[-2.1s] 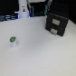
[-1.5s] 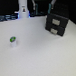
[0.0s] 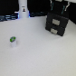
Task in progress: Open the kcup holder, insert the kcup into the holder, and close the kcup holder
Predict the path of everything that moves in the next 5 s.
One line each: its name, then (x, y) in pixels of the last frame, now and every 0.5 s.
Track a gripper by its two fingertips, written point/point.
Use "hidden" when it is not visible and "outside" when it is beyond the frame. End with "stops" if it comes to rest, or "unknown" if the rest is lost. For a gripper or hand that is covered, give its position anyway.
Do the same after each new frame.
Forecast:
black k-cup holder drawer with beige handle: (58, 18) (58, 18) (58, 18) (58, 18) (57, 19) (57, 20) (57, 21) (57, 23) (56, 24) (56, 26) (55, 27)
white gripper with teal finger pads: (52, 10)/(62, 14) (53, 16)/(63, 20) (52, 22)/(61, 26) (52, 22)/(60, 26) (51, 23)/(60, 27) (51, 24)/(59, 28) (51, 26)/(59, 29) (50, 29)/(58, 32) (49, 31)/(58, 34) (48, 34)/(57, 37) (47, 35)/(57, 40)

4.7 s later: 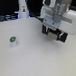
white gripper with teal finger pads: (48, 35)/(57, 39) (46, 35)/(57, 40) (44, 35)/(55, 41) (39, 33)/(47, 41) (33, 31)/(38, 41) (28, 30)/(30, 41) (22, 30)/(23, 41) (17, 30)/(16, 42) (13, 33)/(12, 44) (14, 35)/(12, 45) (14, 38)/(13, 45)

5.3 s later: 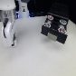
green-lidded white k-cup: (14, 42) (20, 35) (26, 28) (34, 22) (43, 17) (49, 15) (55, 13) (57, 14) (58, 17) (57, 19) (57, 21)
white gripper with teal finger pads: (14, 39)/(14, 45) (20, 32)/(20, 38) (26, 26)/(26, 31) (34, 20)/(36, 25) (41, 16)/(45, 19) (47, 14)/(51, 17) (52, 12)/(58, 15) (54, 13)/(60, 15) (55, 16)/(61, 19) (54, 18)/(60, 20) (54, 20)/(60, 22)

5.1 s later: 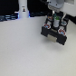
green-lidded white k-cup: (57, 21) (57, 21) (56, 22) (55, 25) (55, 25) (55, 25) (55, 25) (55, 25) hidden hidden hidden
black k-cup holder drawer with beige handle: (55, 29) (55, 28) (55, 28) (55, 29) (55, 29) (55, 28) (55, 28) (55, 28) (55, 28) (56, 27) (56, 25)
white gripper with teal finger pads: (54, 21)/(60, 23) (54, 20)/(60, 22) (53, 22)/(59, 24) (52, 24)/(59, 26) (51, 23)/(59, 26) (49, 21)/(60, 25) (48, 22)/(60, 27) (48, 30)/(60, 36) (47, 35)/(60, 40) (48, 35)/(60, 38) (50, 34)/(62, 35)

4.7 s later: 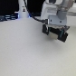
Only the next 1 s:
black k-cup holder drawer with beige handle: (56, 27) (56, 24) (57, 21)
white gripper with teal finger pads: (49, 35)/(61, 37) (51, 33)/(62, 34) (53, 28)/(62, 29)

